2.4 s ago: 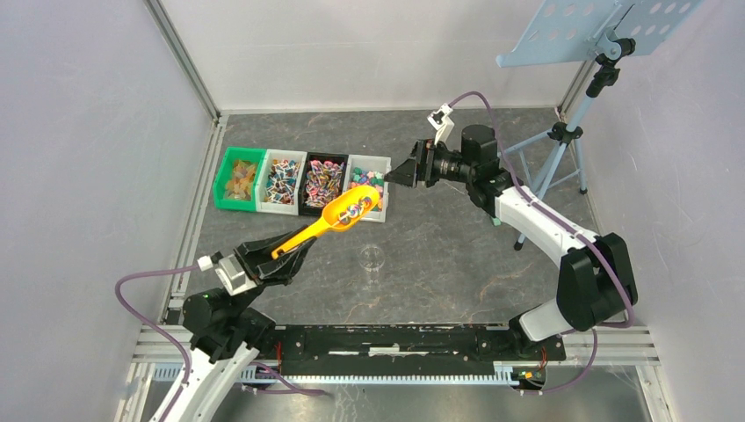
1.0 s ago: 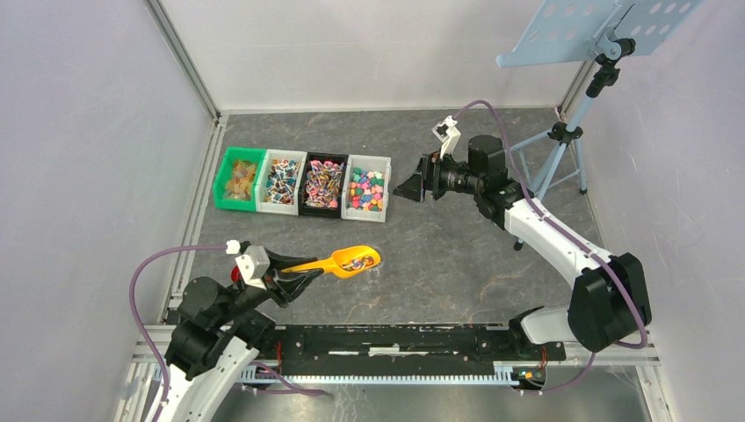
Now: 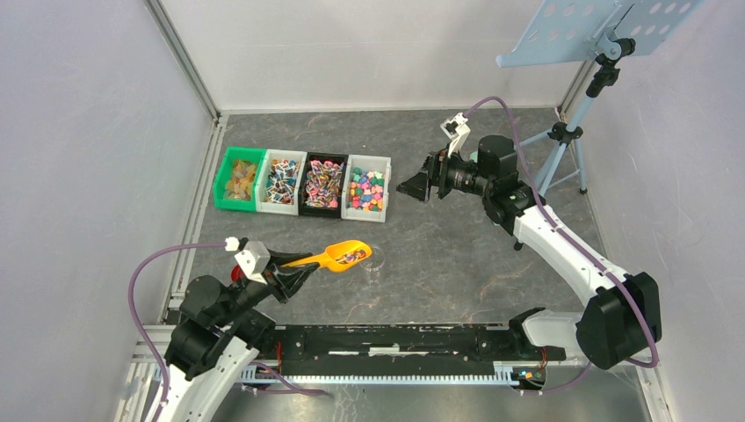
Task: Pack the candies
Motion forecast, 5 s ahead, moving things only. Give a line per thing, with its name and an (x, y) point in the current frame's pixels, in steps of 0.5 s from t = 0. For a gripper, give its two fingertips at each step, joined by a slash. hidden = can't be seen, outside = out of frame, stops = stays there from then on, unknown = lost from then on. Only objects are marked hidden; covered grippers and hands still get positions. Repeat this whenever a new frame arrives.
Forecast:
yellow scoop: (336, 258) (337, 258) (337, 259) (338, 258) (340, 258) (339, 258) (338, 258) (336, 258) (338, 258) (344, 259) (352, 253)
robot's left gripper: (313, 254)/(318, 260) (315, 252)/(320, 258) (316, 252)/(321, 258) (320, 250)/(324, 256) (322, 248)/(327, 253) (324, 248)/(328, 253) (324, 243)/(329, 249) (324, 243)/(329, 248) (326, 238)/(331, 244) (325, 237)/(330, 243) (333, 249)/(335, 258)
robot's right gripper: (398, 186)/(413, 177) (398, 186)/(415, 177) (399, 186)/(415, 176) (400, 187)/(417, 178) (402, 189)/(419, 180) (404, 190)/(421, 182) (404, 190)/(421, 182) (405, 193)/(422, 184) (405, 195)/(423, 186) (406, 194)/(424, 185) (405, 208)/(418, 200)

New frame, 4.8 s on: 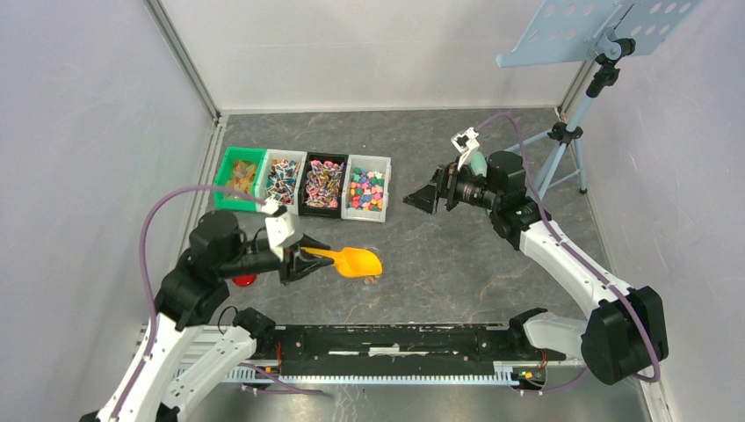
yellow scoop: (348, 260) (358, 240) (363, 216) (361, 200) (356, 198) (360, 199) (368, 199) (379, 199) stops
robot's left gripper: (332, 248)/(335, 257) (339, 235)/(342, 245) (341, 208)/(345, 217) (338, 194)/(344, 199) (335, 189)/(340, 194) (336, 195)/(341, 199) (334, 200)/(346, 208) (333, 201)/(348, 215) (344, 209)/(358, 224) (348, 211)/(358, 222) (350, 219)/(354, 223)
robot's right gripper: (405, 198)/(421, 189) (407, 217)/(413, 211) (406, 215)/(413, 204) (388, 204)/(404, 171) (349, 215)/(357, 185) (346, 208)/(348, 196) (357, 201)/(358, 200) (368, 204)/(368, 201) (369, 209)/(370, 205) (367, 211)/(368, 207) (368, 215)/(369, 207)

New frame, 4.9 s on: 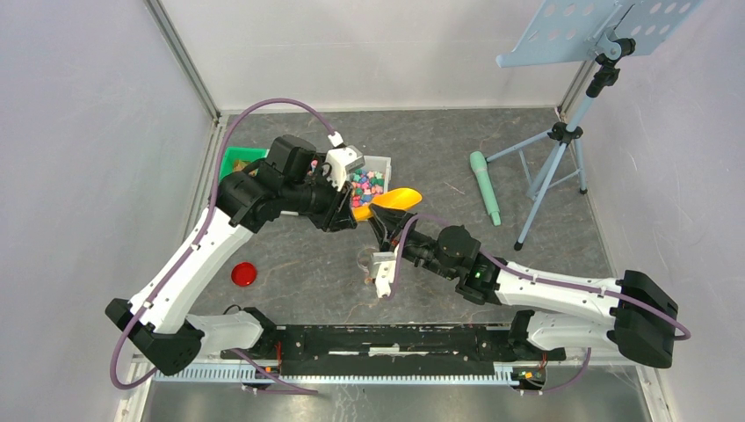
yellow scoop: (383, 204) (356, 199) (307, 201) (273, 196) (273, 191) (275, 193) (292, 194) (307, 194) (315, 196) (319, 194) (321, 194)
robot's left gripper: (350, 218)/(355, 223) (324, 214)/(330, 218) (273, 212)/(280, 214) (260, 204)/(267, 206) (265, 193)/(272, 195) (264, 198)/(271, 199) (277, 199)/(285, 201) (302, 197)/(309, 199) (306, 197)/(313, 199) (308, 204)/(314, 206) (307, 206)/(313, 208)
robot's right gripper: (368, 212)/(369, 208) (388, 241)/(407, 205) (403, 251)/(425, 214) (406, 258)/(426, 222) (411, 257)/(434, 221) (412, 257)/(434, 221) (411, 257)/(433, 222) (412, 256)/(435, 221) (413, 252)/(437, 219) (411, 251)/(436, 218) (404, 201)/(432, 187)

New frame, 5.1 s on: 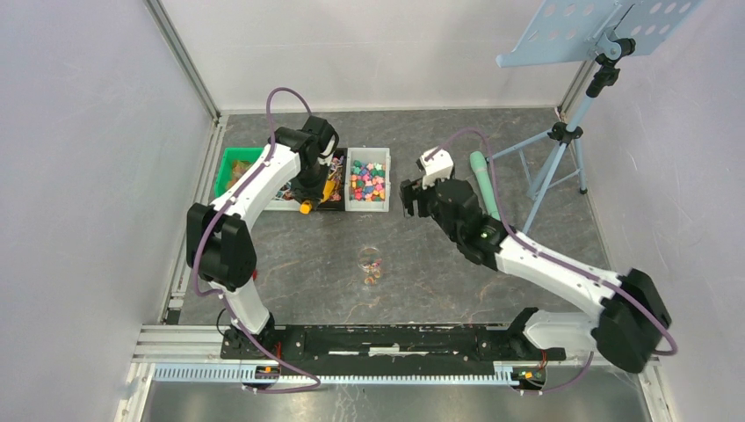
white bin of colorful candies: (368, 180) (368, 180) (368, 180) (373, 184) (378, 189) stops
robot's left gripper: (308, 206)/(315, 207) (309, 205)/(316, 207) (309, 205)/(316, 206) (315, 203)/(322, 204) (320, 206)/(327, 207) (321, 215)/(327, 215) (321, 213)/(327, 213) (316, 201)/(323, 202) (317, 209)/(323, 209) (316, 217)/(323, 217) (317, 215)/(324, 216)
robot's right gripper: (402, 191)/(429, 180) (380, 175)/(401, 168) (381, 177)/(394, 175) (389, 181)/(395, 180) (393, 189)/(398, 189) (391, 191)/(396, 191) stops

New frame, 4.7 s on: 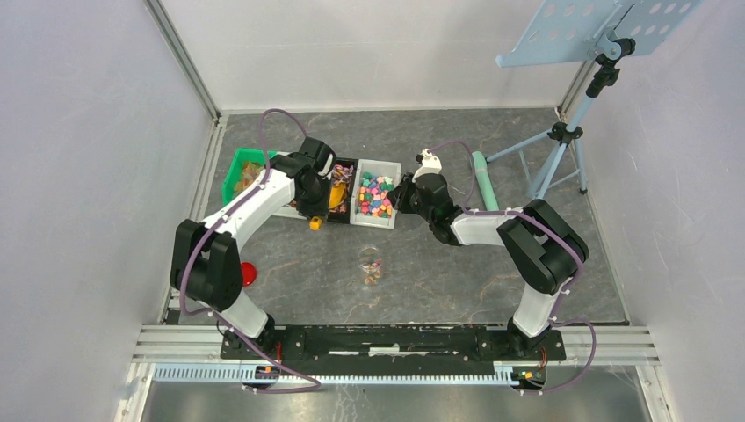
yellow scoop: (331, 203) (331, 202) (331, 202) (331, 202) (328, 202) (325, 204) (323, 205) (320, 207) stops

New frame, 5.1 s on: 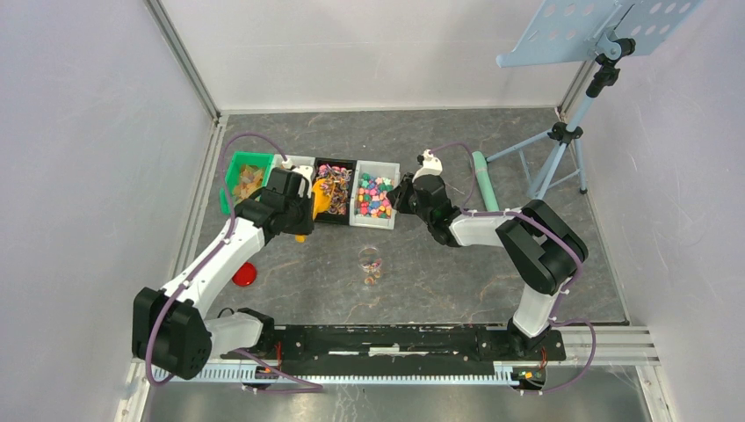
yellow scoop: (315, 205) (315, 203) (311, 177) (311, 168) (310, 180) (305, 220) (311, 229) (318, 238) (329, 247) (333, 256) (336, 263)
robot's left gripper: (304, 225)/(311, 226) (304, 225)/(310, 226) (301, 210)/(308, 212) (299, 207)/(305, 209) (294, 228)/(300, 230) (286, 257)/(293, 259) (290, 262)/(297, 264) (296, 262)/(303, 264) (304, 268)/(310, 272) (308, 275)/(313, 279) (308, 281)/(314, 285)
robot's right gripper: (391, 192)/(395, 193) (390, 193)/(395, 193) (379, 185)/(399, 184) (381, 181)/(408, 177) (410, 199)/(440, 185) (418, 214)/(447, 198) (421, 222)/(450, 206) stops

